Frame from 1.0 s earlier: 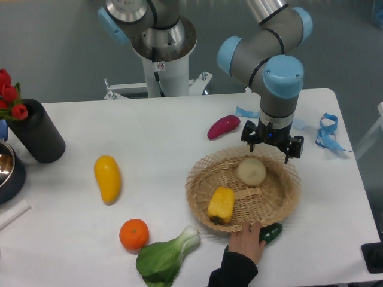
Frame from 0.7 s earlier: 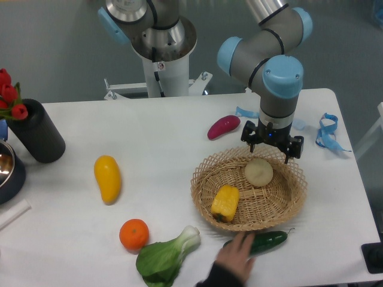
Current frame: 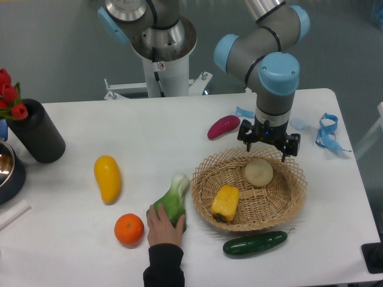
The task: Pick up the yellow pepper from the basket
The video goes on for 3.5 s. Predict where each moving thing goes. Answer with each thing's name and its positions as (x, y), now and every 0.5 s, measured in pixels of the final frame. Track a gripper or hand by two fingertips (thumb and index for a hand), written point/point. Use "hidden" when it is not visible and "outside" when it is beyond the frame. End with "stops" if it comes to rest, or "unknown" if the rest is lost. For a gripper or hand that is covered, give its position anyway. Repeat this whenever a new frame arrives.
yellow bell pepper: (225, 203) (225, 203) (225, 203) (224, 204) (224, 204) (234, 199) (258, 186) (271, 179)
dark green cucumber: (255, 244) (255, 244) (255, 244) (209, 242) (163, 239) (138, 238) stops
orange fruit: (129, 230) (139, 210) (135, 200) stops
human hand: (183, 215)/(160, 204) (145, 231)/(134, 215) (250, 260)/(224, 237) outside outside outside outside outside
gripper: (285, 157)/(253, 148) (267, 159)/(233, 154) (265, 188)/(231, 182) (254, 196)/(222, 188) (244, 200)/(214, 192) (230, 198)/(230, 198) (257, 181)/(255, 181) (284, 169)/(280, 169)

